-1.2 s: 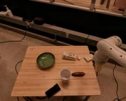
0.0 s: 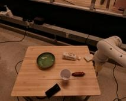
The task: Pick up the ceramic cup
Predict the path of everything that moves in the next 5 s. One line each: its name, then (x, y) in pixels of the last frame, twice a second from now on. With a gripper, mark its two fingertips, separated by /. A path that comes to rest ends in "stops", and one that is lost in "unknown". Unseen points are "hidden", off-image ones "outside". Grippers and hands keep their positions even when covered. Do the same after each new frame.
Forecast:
robot's right gripper: (96, 72)/(93, 61) (96, 72)/(93, 61) (96, 73)/(93, 61) (96, 73)/(93, 61) (96, 72)/(93, 61) (93, 73)/(86, 62) (92, 74)/(82, 64) (85, 73)/(76, 63) (80, 73)/(71, 64) (79, 80)/(70, 71) (78, 79)/(69, 71)

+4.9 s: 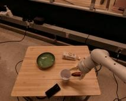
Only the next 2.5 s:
white cup: (66, 75) (66, 75) (66, 76) (64, 75) (63, 71) (64, 66)
robot's right gripper: (79, 80)/(70, 71) (75, 79)/(66, 71) (74, 81)/(64, 75) (68, 79)/(65, 77) (67, 76)/(66, 75) (70, 70)/(69, 69)

